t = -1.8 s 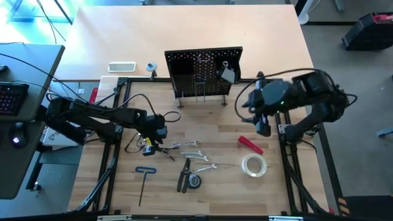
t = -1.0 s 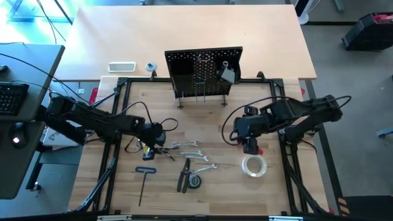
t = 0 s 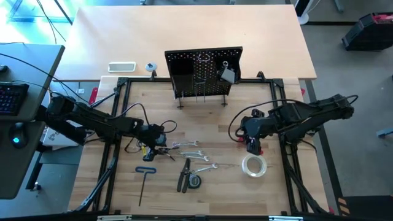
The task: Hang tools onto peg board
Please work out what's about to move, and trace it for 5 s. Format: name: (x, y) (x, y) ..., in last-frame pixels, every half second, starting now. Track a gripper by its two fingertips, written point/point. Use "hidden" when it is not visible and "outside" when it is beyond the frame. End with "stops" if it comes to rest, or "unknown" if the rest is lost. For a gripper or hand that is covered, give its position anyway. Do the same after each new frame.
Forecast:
small dark-handled pliers: (169, 152) (170, 152) (170, 152) (173, 149) (177, 147) (180, 143) (181, 139) (180, 135) stops
robot's left gripper: (166, 147)/(164, 155) (166, 148)/(162, 158) (166, 146)/(164, 152) (163, 148)/(162, 151) (168, 143)/(167, 146) (174, 137)/(172, 140) (175, 132)/(174, 135) (174, 127)/(172, 130) (173, 127)/(172, 130) (174, 128)/(172, 130) (176, 122)/(174, 124)
robot's right gripper: (242, 142)/(244, 131) (241, 139)/(243, 128) (238, 138)/(240, 127) (232, 136)/(235, 125) (226, 140)/(228, 130) (215, 142)/(217, 132) (211, 138)/(211, 128) (209, 141)/(210, 130) (225, 144)/(229, 132) (235, 149)/(241, 140) (213, 145)/(218, 135)

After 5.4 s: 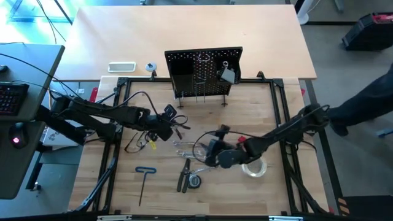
small dark-handled pliers: (180, 129) (177, 132) (178, 133) (178, 133) (178, 133) (178, 133) (179, 134) (181, 135) (192, 130) (207, 120) (215, 118)
robot's left gripper: (174, 121)/(172, 123) (170, 124)/(168, 126) (170, 126)/(168, 128) (171, 127)/(169, 129) (171, 128)/(169, 130) (171, 128)/(169, 130) (172, 129)/(170, 131) (176, 129)/(174, 131) (176, 128)/(174, 132) (173, 122)/(171, 129) (164, 121)/(162, 129)
robot's right gripper: (200, 143)/(205, 133) (187, 141)/(190, 131) (182, 138)/(185, 130) (182, 136)/(184, 130) (180, 136)/(181, 133) (183, 133)/(183, 133) (184, 133)/(184, 133) (187, 132)/(187, 132) (194, 132)/(194, 132) (214, 124)/(214, 124) (232, 105)/(232, 105)

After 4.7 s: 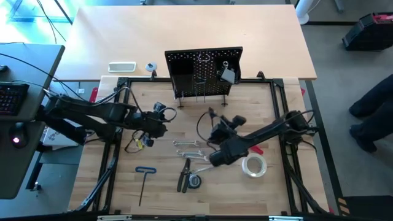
small dark-handled pliers: (213, 117) (216, 119) (218, 121) (225, 103) (225, 94) (225, 92) (225, 91) (225, 92) (225, 93) (225, 92) (224, 89)
robot's left gripper: (170, 121)/(167, 129) (162, 122)/(160, 130) (164, 124)/(162, 131) stops
robot's right gripper: (223, 116)/(223, 116) (240, 101)/(240, 101) (225, 120)/(225, 120) (231, 100)/(231, 100) (233, 91)/(233, 91) (232, 90)/(233, 89) (234, 88)/(234, 87) (232, 89)/(232, 88) (234, 91)/(234, 91) (234, 89)/(234, 88) (234, 86)/(234, 86)

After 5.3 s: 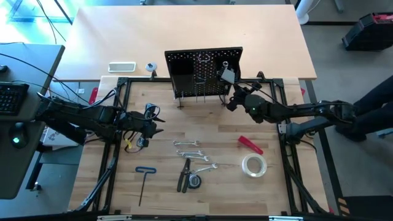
robot's left gripper: (165, 121)/(163, 129) (165, 121)/(164, 128) (165, 121)/(163, 128) (157, 128)/(155, 136) (155, 139)/(154, 146) (171, 145)/(169, 152) (178, 140)/(176, 147) (178, 146)/(178, 146) (177, 144)/(177, 144) (177, 142)/(177, 143) (177, 137)/(174, 143)
robot's right gripper: (234, 85)/(234, 85) (233, 86)/(235, 84) (233, 90)/(239, 85) (233, 104)/(239, 99) (224, 140)/(227, 133) (218, 159)/(219, 152) (213, 158)/(214, 151) (212, 157)/(214, 150) (210, 158)/(212, 150) (200, 152)/(202, 145) (184, 147)/(187, 142)

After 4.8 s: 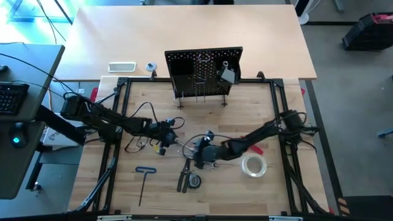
robot's right gripper: (190, 150)/(192, 144) (183, 145)/(185, 140) (185, 142)/(186, 141) (186, 143)/(186, 142) (184, 144)/(185, 144) (180, 144)/(180, 144) (177, 144)/(177, 144) (184, 146)/(184, 145) (186, 150)/(187, 145) (188, 148)/(189, 144) (189, 147)/(189, 146)

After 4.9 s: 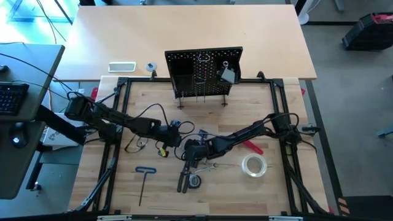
small silver wrench: (187, 146) (187, 144) (189, 133) (203, 120) (227, 112) (245, 105) (242, 107) (238, 109) (231, 103) (225, 97) (222, 92)
robot's left gripper: (179, 143)/(179, 143) (180, 140)/(179, 143) (171, 133)/(170, 137) (161, 128)/(160, 133) (159, 128)/(158, 132) (159, 128)/(158, 132) (160, 127)/(159, 132) (160, 126)/(159, 131) (162, 126)/(161, 130) (165, 127)/(164, 132) (165, 127)/(164, 131)
robot's right gripper: (189, 147)/(189, 146) (187, 146)/(187, 146) (189, 135)/(189, 135) (207, 122)/(207, 122) (231, 113)/(231, 113) (250, 104)/(250, 104) (252, 106)/(252, 106) (235, 112)/(235, 112) (228, 105)/(228, 105) (222, 100)/(222, 100) (219, 97)/(219, 96)

